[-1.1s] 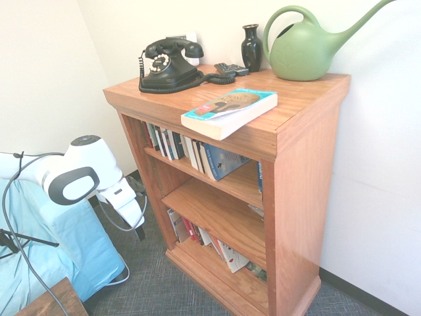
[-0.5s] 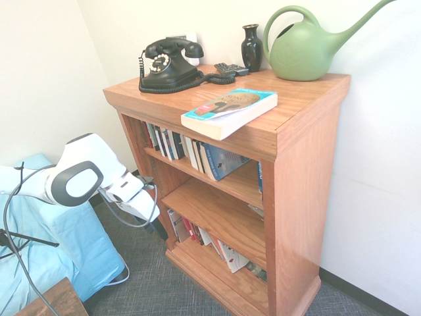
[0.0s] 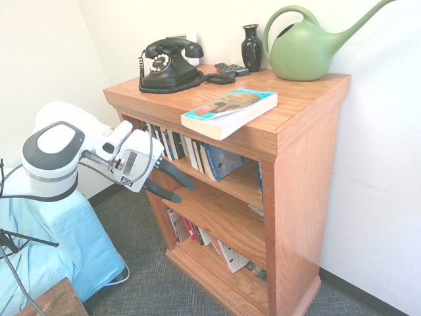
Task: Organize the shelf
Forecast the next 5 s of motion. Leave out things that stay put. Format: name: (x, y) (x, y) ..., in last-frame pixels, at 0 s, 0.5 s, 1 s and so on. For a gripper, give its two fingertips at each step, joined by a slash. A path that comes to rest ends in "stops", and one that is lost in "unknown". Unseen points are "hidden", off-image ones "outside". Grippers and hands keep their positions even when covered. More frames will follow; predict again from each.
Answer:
turquoise paperback book: (230, 112) (230, 112) (230, 112) (230, 112) (230, 112) (230, 111) (215, 110) (197, 108) (166, 130) (157, 164) (169, 190)
gripper: (190, 190)/(178, 200) (188, 135)/(184, 161) (195, 108)/(194, 138) (220, 105)/(216, 134) (223, 110)/(219, 135) (222, 113)/(220, 127) (220, 115)/(219, 121) (198, 104)/(197, 109) (149, 138)/(149, 141) (139, 187)/(137, 187) (159, 203)/(157, 203)

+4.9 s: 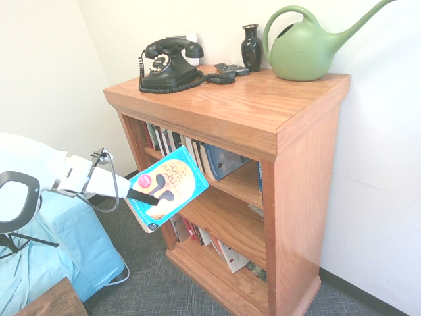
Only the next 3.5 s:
turquoise paperback book: (165, 189) (185, 195) (196, 190) (201, 183) (207, 179) (214, 175) (219, 171) (223, 167)
gripper: (154, 201)/(151, 200) (174, 207)/(172, 206) (186, 201)/(183, 200) (192, 193)/(189, 192) (198, 189)/(195, 188) (206, 184)/(203, 183) (210, 178)/(207, 177) (214, 173)/(212, 171)

